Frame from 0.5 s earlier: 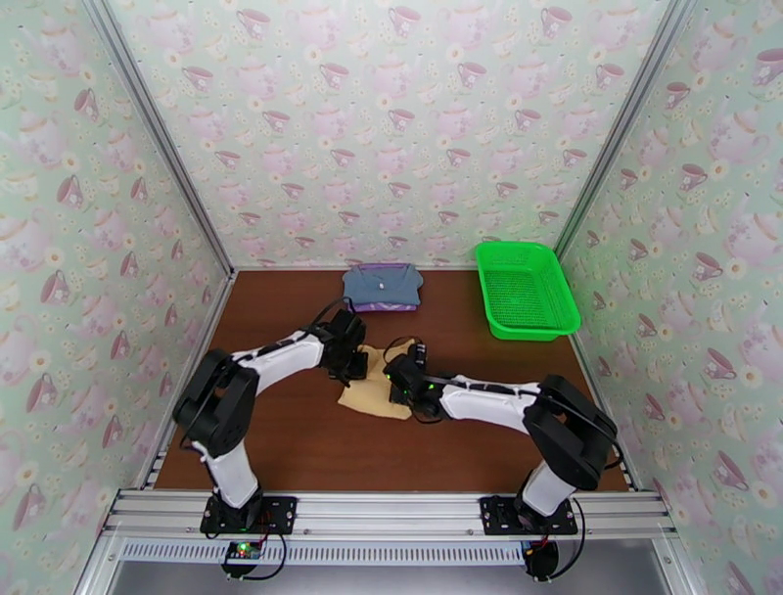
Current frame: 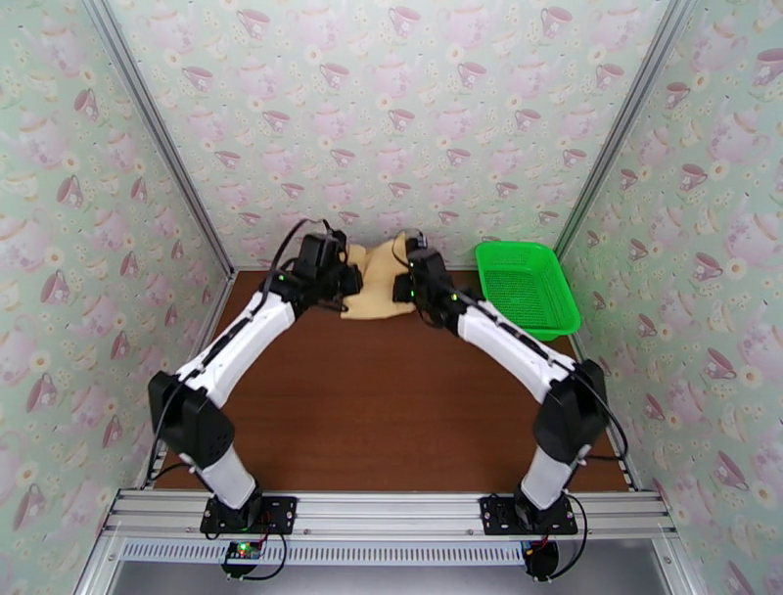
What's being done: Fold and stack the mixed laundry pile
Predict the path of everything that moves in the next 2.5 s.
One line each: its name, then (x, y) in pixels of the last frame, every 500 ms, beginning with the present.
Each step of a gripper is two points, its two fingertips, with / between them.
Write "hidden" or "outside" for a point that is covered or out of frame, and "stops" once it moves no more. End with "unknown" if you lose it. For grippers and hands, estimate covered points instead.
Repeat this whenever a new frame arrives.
left gripper: (357, 271)/(357, 275) (366, 270)/(366, 275) (365, 261)/(362, 271) (341, 271)/(343, 280) (290, 313)/(314, 314) (239, 356)/(285, 347)
right gripper: (399, 279)/(399, 283) (400, 274)/(400, 278) (405, 276)/(408, 269) (421, 291)/(433, 278) (447, 319)/(477, 313) (474, 347)/(520, 349)

